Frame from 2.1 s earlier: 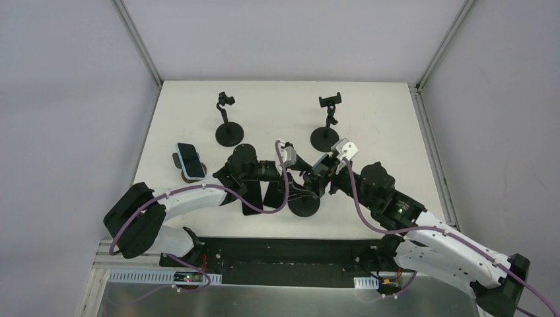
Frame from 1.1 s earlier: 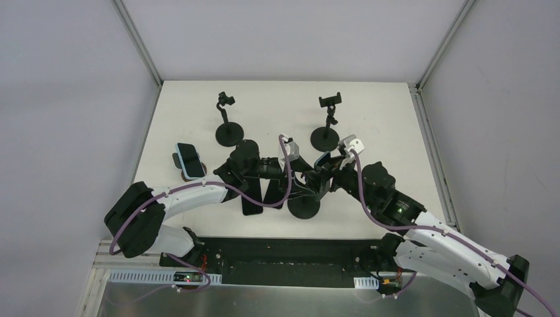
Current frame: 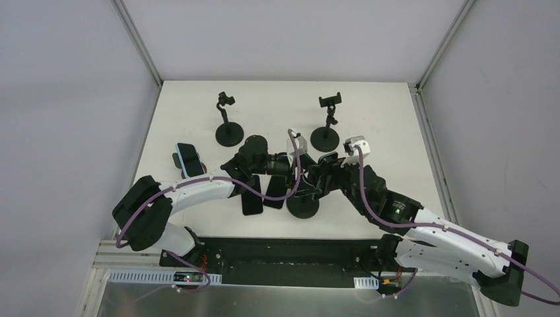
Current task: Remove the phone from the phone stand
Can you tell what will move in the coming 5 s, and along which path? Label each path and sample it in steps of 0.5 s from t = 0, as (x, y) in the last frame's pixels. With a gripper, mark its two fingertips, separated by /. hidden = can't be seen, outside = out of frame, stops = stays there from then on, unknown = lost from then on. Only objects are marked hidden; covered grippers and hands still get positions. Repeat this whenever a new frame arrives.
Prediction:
teal-backed phone: (326, 172) (327, 172) (330, 170) (339, 156) (336, 162) (329, 166) (319, 166) (319, 168) (323, 170) (321, 174) (319, 184)
black round-base phone stand: (309, 194) (311, 194) (314, 194) (322, 189) (318, 195) (311, 201) (305, 201) (304, 201) (304, 201) (303, 203) (298, 212)
robot's left gripper: (321, 168)/(323, 187) (324, 171)/(325, 190) (323, 169)/(325, 188) (322, 192)/(322, 192) (322, 188)/(322, 193) (313, 170)/(319, 192) (315, 175)/(320, 192) (322, 183)/(323, 188) (322, 185)/(324, 190) (321, 189)/(321, 195) (317, 201)/(316, 207)
robot's right gripper: (309, 167)/(328, 162) (312, 168)/(331, 163) (315, 162)/(332, 155) (335, 159)/(339, 157) (331, 165)/(337, 163) (320, 172)/(326, 169) (313, 171)/(319, 169) (314, 173)/(321, 171) (312, 182)/(336, 169) (324, 190)/(346, 174) (313, 192)/(331, 175)

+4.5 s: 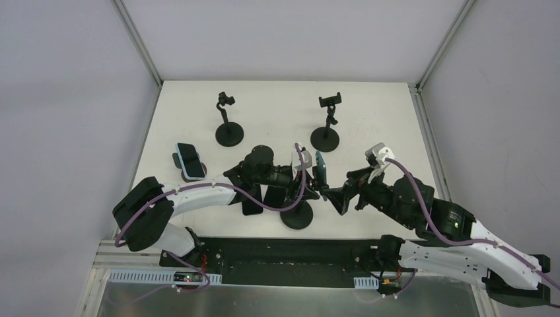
teal-backed phone: (321, 173) (319, 184) (318, 194) (318, 196) (318, 197) (320, 197) (323, 189) (324, 182) stops
black round-base phone stand: (303, 202) (298, 212) (294, 221) (293, 223) (294, 225) (300, 223) (305, 212) (309, 202) stops
robot's left gripper: (321, 189)/(321, 195) (317, 201)/(316, 207) (314, 213)/(311, 218) (313, 216)/(309, 222) (313, 216)/(310, 222) (321, 195)/(314, 219) (323, 184)/(320, 208) (328, 178)/(326, 200) stops
robot's right gripper: (324, 190)/(346, 174) (313, 192)/(331, 174) (311, 201)/(321, 182) (307, 206)/(313, 184) (308, 205)/(311, 189) (310, 197)/(318, 183) (309, 186)/(321, 174) (310, 179)/(324, 167) stops

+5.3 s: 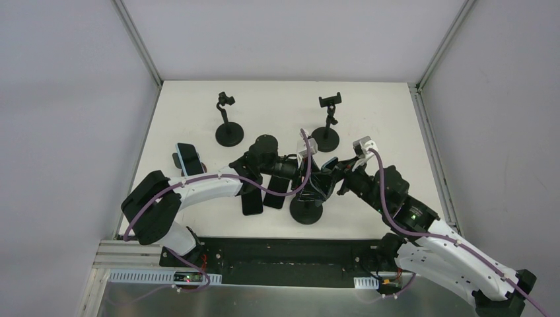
robot's left gripper: (328, 180)/(328, 195) (327, 179)/(327, 194) (326, 179)/(327, 194) (322, 179)/(324, 194) (318, 179)/(320, 195) stops

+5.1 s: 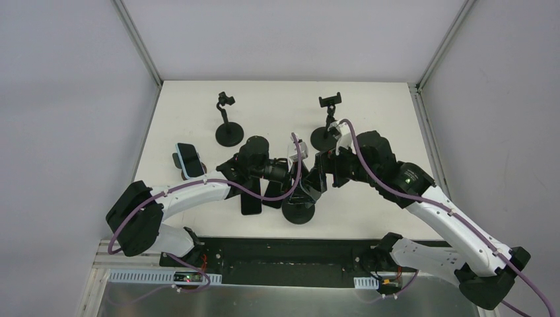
robot's right gripper: (305, 180)/(324, 169) (304, 181)/(322, 170) (304, 181)/(321, 170) (305, 180)/(320, 171) (305, 180)/(320, 171) (305, 179)/(321, 169) (305, 177)/(321, 168) (305, 174)/(322, 165) (304, 173)/(320, 164) (305, 172)/(320, 160) (307, 167)/(321, 156)

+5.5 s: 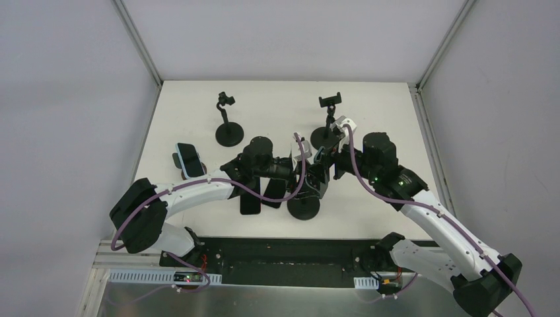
teal-backed phone: (321, 171) (324, 175) (326, 178) (330, 181) (333, 186) (335, 188) (337, 189) (339, 184) (341, 180) (343, 176) (340, 164)
black round-base phone stand: (307, 194) (309, 197) (311, 199) (311, 209) (311, 221) (311, 225) (313, 224) (315, 218) (317, 212) (319, 206) (320, 191)
robot's left gripper: (320, 178)/(322, 194) (322, 182)/(323, 197) (324, 183)/(325, 204) (323, 185)/(324, 205) (319, 185)/(323, 202) (294, 162)/(305, 176) (247, 146)/(271, 155) (230, 148)/(255, 156) (225, 151)/(251, 160) (218, 155)/(245, 160) (226, 156)/(252, 165)
robot's right gripper: (308, 167)/(321, 154) (307, 172)/(322, 160) (310, 169)/(324, 159) (313, 172)/(325, 165) (321, 175)/(322, 174) (324, 178)/(325, 177) (327, 177)/(328, 176) (328, 176)/(330, 175) (329, 175)/(331, 174) (334, 159)/(336, 159) (335, 149)/(337, 149)

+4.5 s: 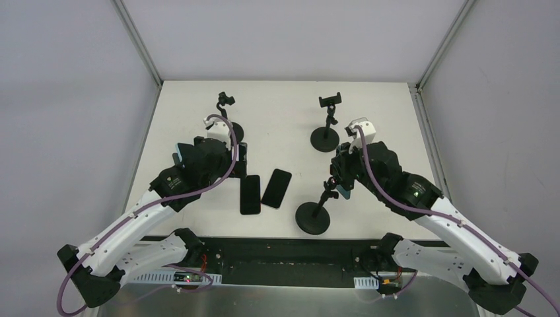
teal-backed phone: (343, 176) (340, 163) (335, 159) (330, 159) stops
black round-base phone stand: (319, 206) (320, 191) (317, 183) stops
robot's left gripper: (218, 155)/(245, 160) (226, 156)/(252, 165) (226, 156)/(251, 166) (227, 156)/(252, 167) (233, 156)/(257, 168) (271, 153)/(289, 170) (305, 153)/(320, 176) (316, 149)/(330, 172) (320, 149)/(333, 172) (319, 150)/(332, 172) (321, 153)/(334, 176)
robot's right gripper: (334, 158)/(336, 158) (335, 149)/(337, 148) (334, 142)/(336, 142) (326, 139)/(345, 140) (320, 132)/(342, 132) (333, 143)/(350, 145) (336, 154)/(353, 157) (337, 156)/(353, 159) (336, 159)/(352, 162) stops

